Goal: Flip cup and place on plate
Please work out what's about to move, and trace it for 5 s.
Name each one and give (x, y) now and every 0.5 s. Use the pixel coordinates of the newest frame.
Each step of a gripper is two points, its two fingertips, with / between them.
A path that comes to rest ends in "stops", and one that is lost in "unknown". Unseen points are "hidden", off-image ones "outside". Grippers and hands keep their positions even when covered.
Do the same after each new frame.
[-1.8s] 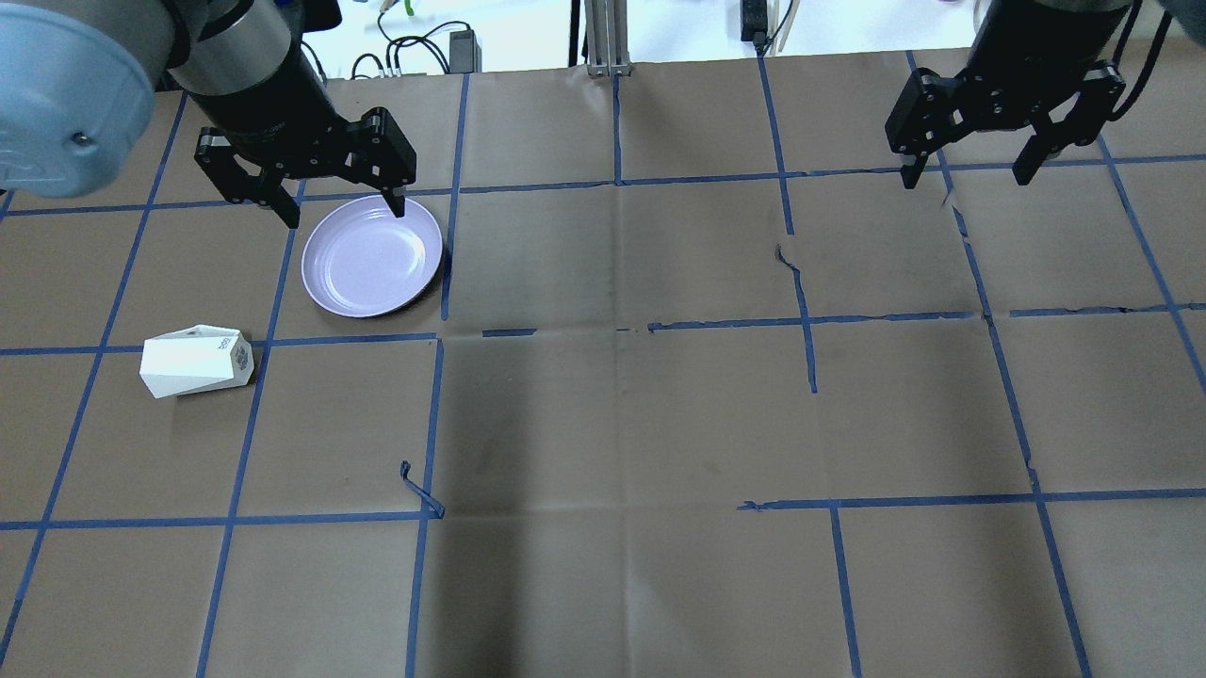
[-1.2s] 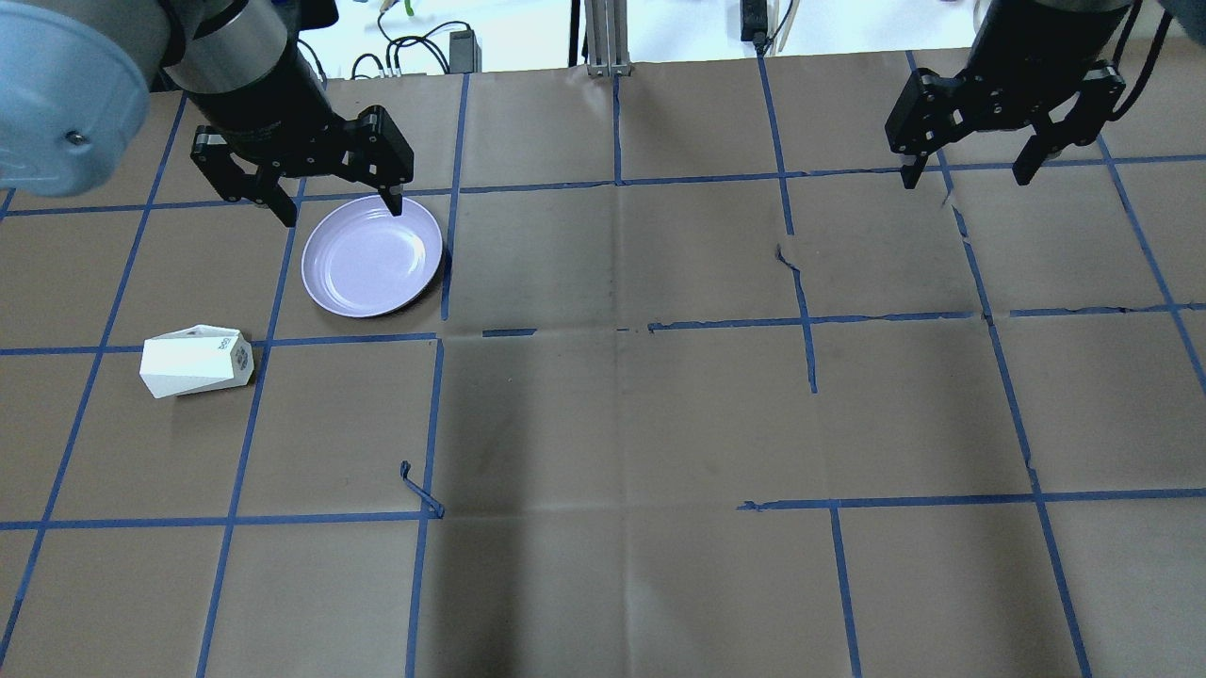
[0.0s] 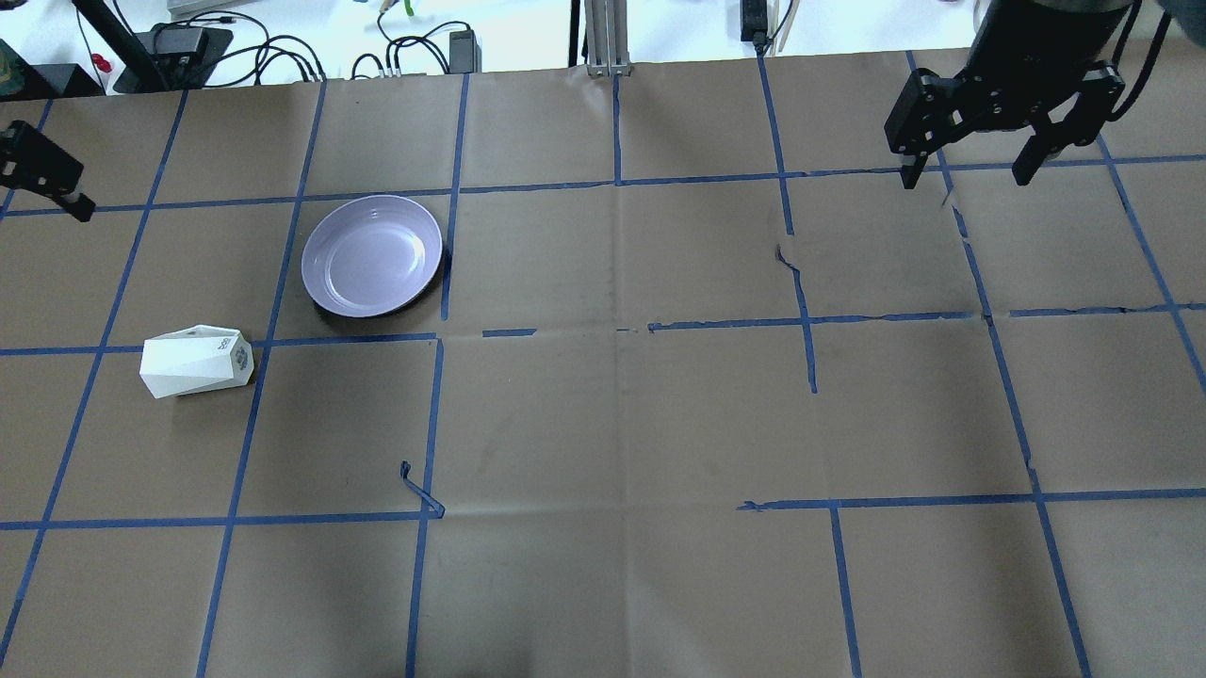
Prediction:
white faceted cup: (196, 362) (196, 362) (196, 362) (196, 362) (196, 362) (196, 362) (196, 362) (200, 349) (196, 344) (191, 339) (130, 300)
robot's left gripper: (5, 215)/(92, 211) outside outside/(20, 267) (67, 309)/(79, 290) (118, 330)/(102, 308) (152, 345)/(119, 322) (166, 347)/(128, 322) (169, 324)/(141, 304) (165, 318)/(151, 308) (154, 311)/(153, 310) (98, 271)/(96, 270)

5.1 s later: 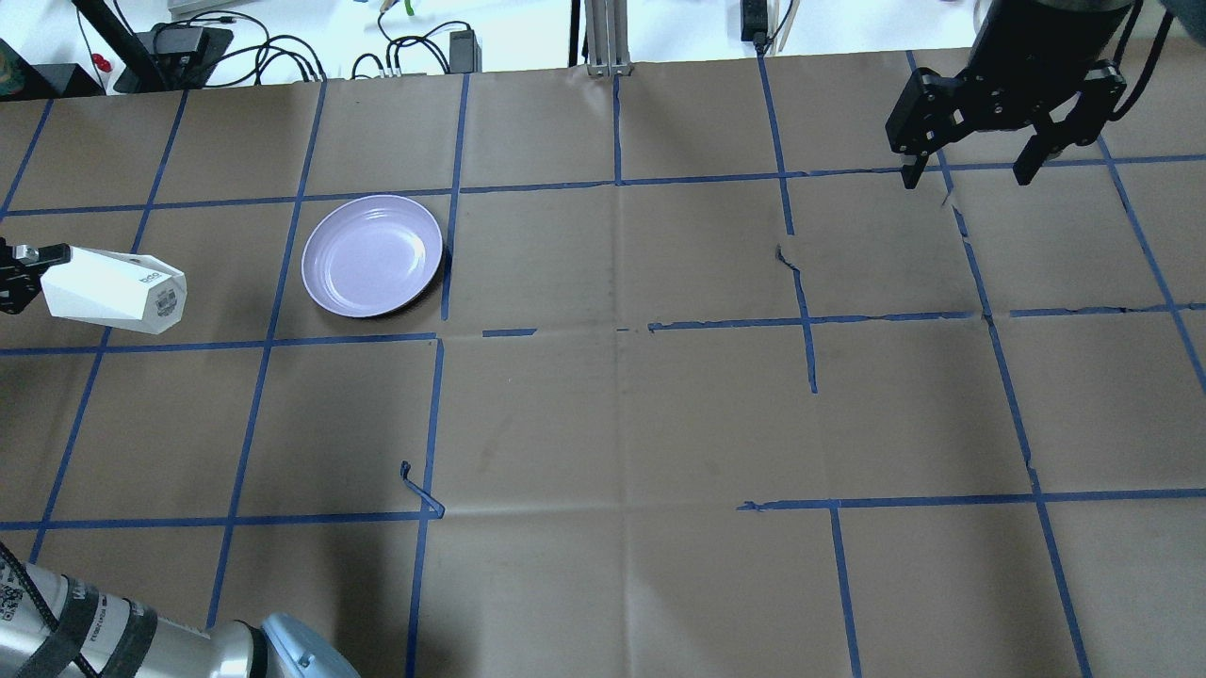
white faceted cup: (113, 290) (63, 246) (134, 218) (224, 193) (301, 199) (340, 231) (354, 246) stops
robot's left gripper: (74, 255)/(73, 253) (4, 197)/(3, 195) (89, 166)/(90, 164) (237, 132)/(239, 132) (323, 149)/(326, 149) (356, 194)/(359, 193) (369, 208)/(371, 208) (374, 214)/(380, 213) (336, 217)/(399, 211) (298, 232)/(381, 225) (297, 260)/(390, 248)

